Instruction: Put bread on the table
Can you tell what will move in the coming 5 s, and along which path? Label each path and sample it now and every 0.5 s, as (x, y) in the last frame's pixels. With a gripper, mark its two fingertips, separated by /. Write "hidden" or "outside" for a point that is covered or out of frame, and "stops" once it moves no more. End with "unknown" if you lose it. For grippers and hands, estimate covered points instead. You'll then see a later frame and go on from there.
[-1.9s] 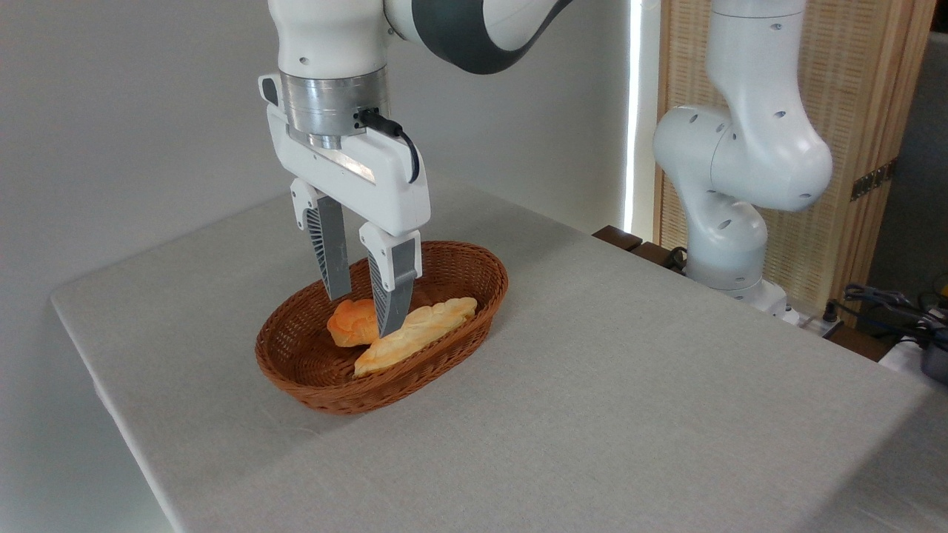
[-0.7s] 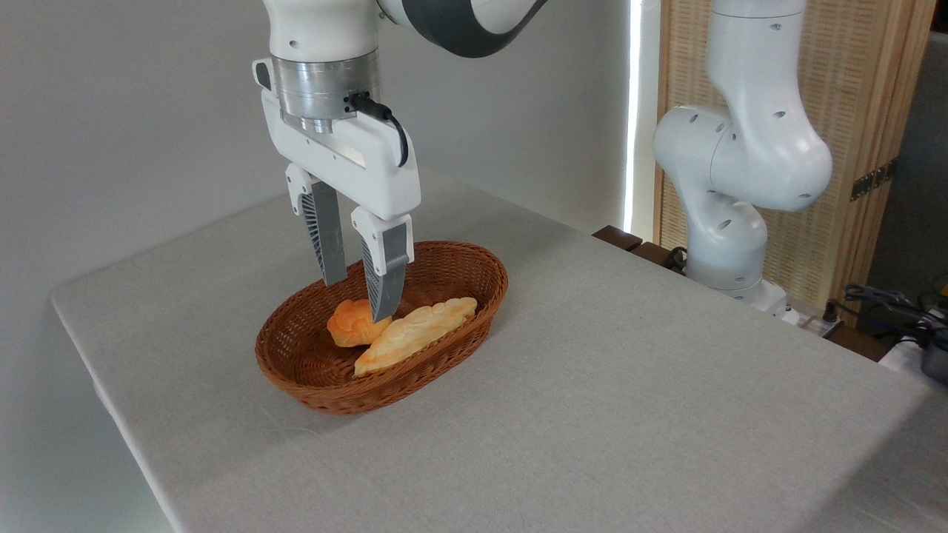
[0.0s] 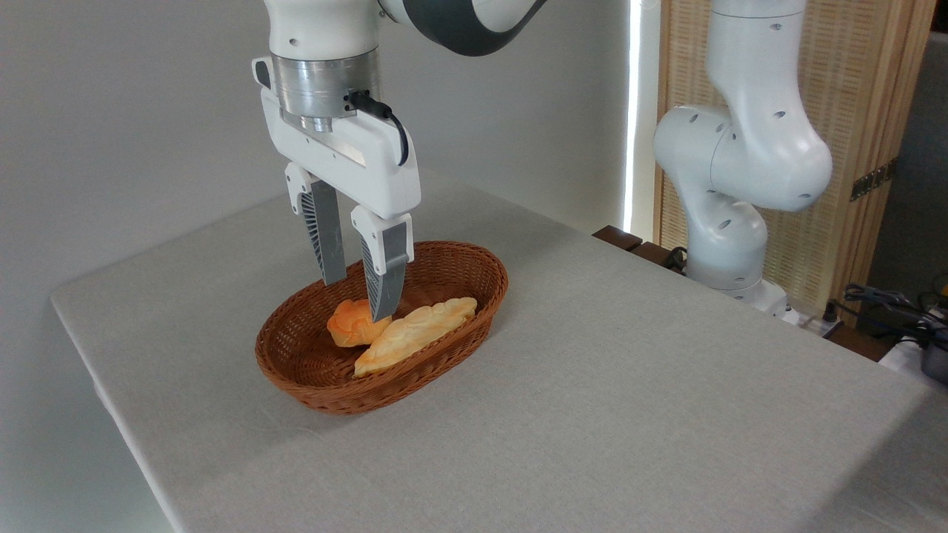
round orange bun: (360, 323) (360, 323) (360, 323) (360, 323) (360, 323) (360, 323) (359, 324) (357, 325) (376, 310) (410, 311) (480, 381)
robot gripper: (335, 281)/(382, 318) (338, 280)/(386, 317) (346, 279)/(393, 316) (353, 282)/(397, 317) (350, 290)/(387, 323) (347, 298)/(376, 330) (350, 310)/(373, 339) (352, 319)/(366, 335) (366, 300)/(385, 316) (397, 301)/(424, 321) (461, 363)/(499, 389)

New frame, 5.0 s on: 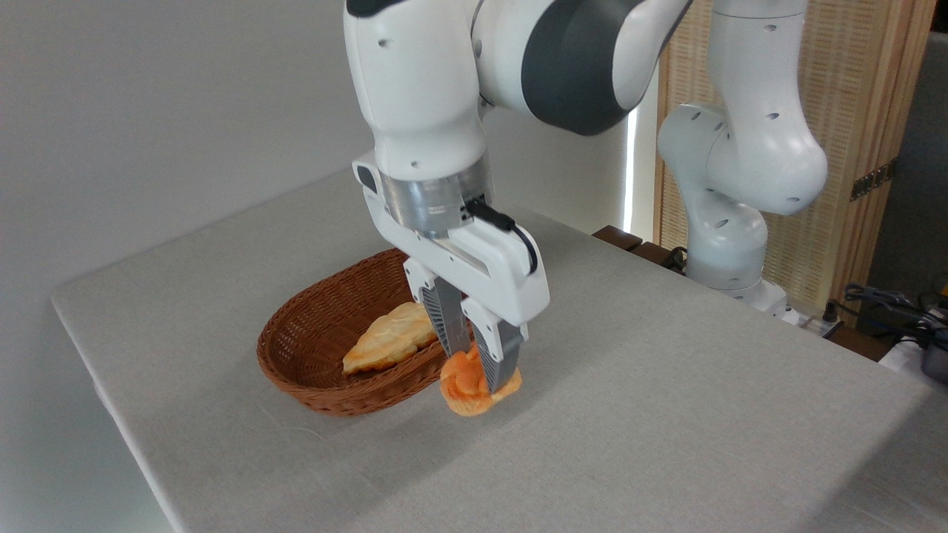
round orange bun: (480, 381) (481, 397) (496, 407) (508, 415) stops
robot gripper: (461, 363)/(499, 389) (461, 379)/(501, 409) (402, 330)/(445, 366) (344, 278)/(387, 321) (347, 278)/(392, 319) (360, 275)/(407, 315) stops

